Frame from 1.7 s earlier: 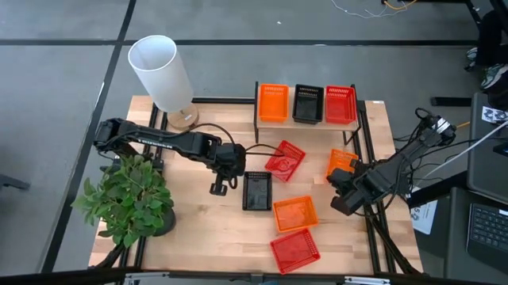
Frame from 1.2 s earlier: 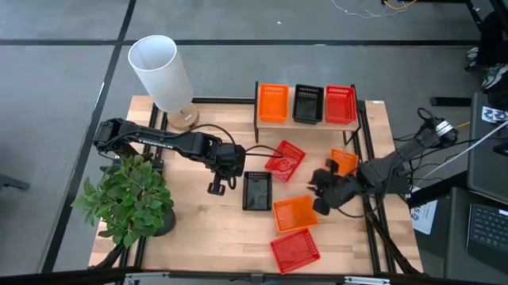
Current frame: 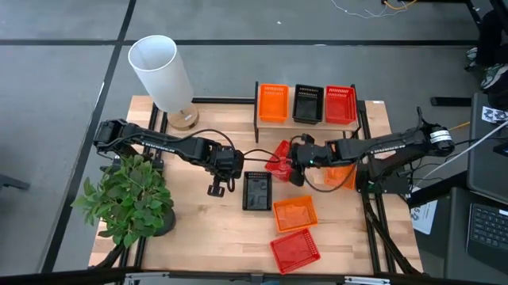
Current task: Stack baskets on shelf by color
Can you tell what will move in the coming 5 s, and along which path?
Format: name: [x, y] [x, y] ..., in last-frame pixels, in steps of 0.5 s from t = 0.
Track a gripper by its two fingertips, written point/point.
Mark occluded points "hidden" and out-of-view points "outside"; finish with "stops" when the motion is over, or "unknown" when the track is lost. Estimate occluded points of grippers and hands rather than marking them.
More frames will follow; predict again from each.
red plastic basket: [285, 160] [286, 161] [291, 162] [294, 164] [298, 165] [298, 165] [298, 165] [298, 164] [298, 164] [298, 167] [315, 158]
robot's right gripper: [284, 162]/[286, 158] [283, 169]/[284, 165] [297, 170]/[298, 166] [304, 170]/[305, 167] [298, 186]/[298, 182] [298, 186]/[298, 182] [296, 192]/[296, 183] [297, 186]/[298, 176] [295, 186]/[296, 180] [291, 185]/[291, 184] [313, 180]/[313, 180]

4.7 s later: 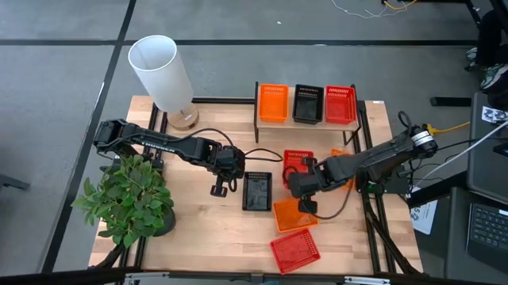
red plastic basket: [298, 169] [326, 150] [347, 110] [355, 98] [349, 91] [343, 93] [342, 97] [341, 101] stops
robot's right gripper: [297, 188]/[297, 188] [323, 172]/[323, 172] [341, 133]/[341, 133] [355, 119]/[355, 119] [345, 112]/[345, 112] [342, 111]/[342, 111] [342, 112]/[342, 110] [341, 115]/[342, 109] [337, 123]/[340, 115] [338, 159]/[342, 153] [332, 164]/[337, 159]

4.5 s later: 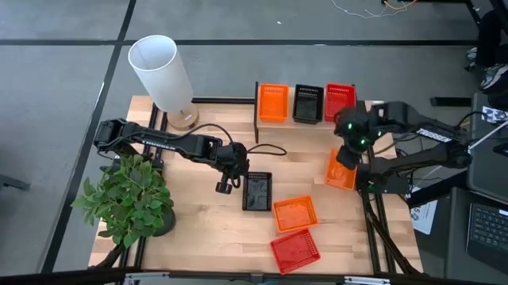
red plastic basket: [294, 251] [294, 251] [294, 251] [294, 251] [294, 251] [304, 245] [321, 234] [330, 211] [332, 205] [334, 203] [341, 193]
orange plastic basket: [342, 169] [342, 169] [342, 169] [323, 172] [299, 176] [289, 175] [288, 172] [284, 165] stops
orange plastic basket: [295, 214] [295, 214] [295, 214] [295, 214] [295, 214] [296, 212] [297, 210] [295, 204] stops
robot's right gripper: [338, 159]/[342, 153] [332, 164]/[337, 159] [331, 166]/[335, 162] [310, 173]/[313, 169] [296, 190]/[298, 184] [294, 249]/[294, 243] [326, 227]/[327, 221] [334, 194]/[335, 189] [326, 190]/[328, 185] [314, 235]/[317, 229] [344, 217]/[347, 212]

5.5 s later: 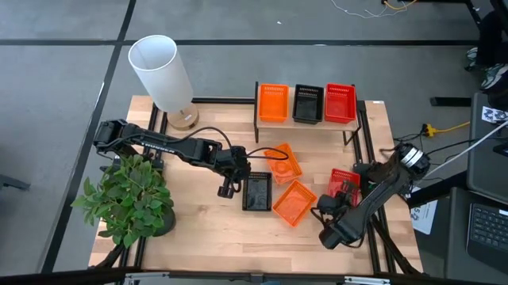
red plastic basket: [342, 188] [342, 188] [342, 188] [342, 188] [342, 186] [337, 151] [352, 100] [358, 85] [348, 94] [340, 101] [340, 102]
robot's right gripper: [337, 201]/[339, 196] [336, 209]/[339, 203] [339, 210]/[341, 204] [338, 209]/[340, 203] [336, 207]/[336, 206] [325, 176]/[325, 176] [348, 114]/[348, 114] [353, 104]/[353, 104] [343, 107]/[343, 107] [339, 112]/[339, 112] [340, 114]/[340, 112]

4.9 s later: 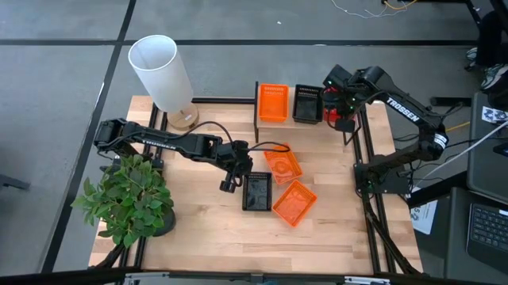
robot's left gripper: [249, 172]/[249, 172] [249, 172]/[249, 172] [249, 174]/[249, 174] [255, 181]/[255, 181] [254, 182]/[254, 182] [278, 175]/[277, 177] [286, 177]/[286, 183] [284, 176]/[284, 183] [282, 180]/[283, 187] [280, 182]/[280, 188] [280, 184]/[280, 184]
robot's right gripper: [340, 113]/[340, 112] [341, 116]/[342, 110] [334, 125]/[337, 119] [331, 160]/[331, 154] [304, 194]/[303, 188] [309, 208]/[308, 200] [317, 212]/[316, 204] [320, 215]/[319, 208] [320, 215]/[319, 208] [320, 216]/[319, 208] [320, 221]/[319, 214]

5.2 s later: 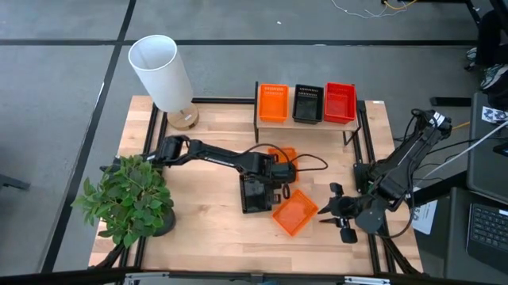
orange plastic basket: [283, 165] [287, 146] [276, 99] [275, 94] [274, 96] [274, 100] [274, 104] stops
orange plastic basket: [295, 212] [295, 212] [295, 212] [295, 212] [295, 212] [295, 212] [295, 212] [295, 212] [295, 212] [295, 212] [309, 221]
black plastic basket: [256, 192] [256, 192] [256, 192] [256, 192] [256, 192] [256, 192] [256, 192] [256, 192] [256, 192] [256, 192] [297, 179]
robot's left gripper: [280, 183]/[280, 183] [282, 178]/[282, 178] [271, 112]/[271, 112] [268, 109]/[268, 109] [269, 112]/[269, 112] [269, 113]/[269, 114] [275, 111]/[275, 117] [278, 122]/[278, 128] [263, 183]/[261, 188] [236, 197]/[235, 201] [276, 181]/[276, 186]

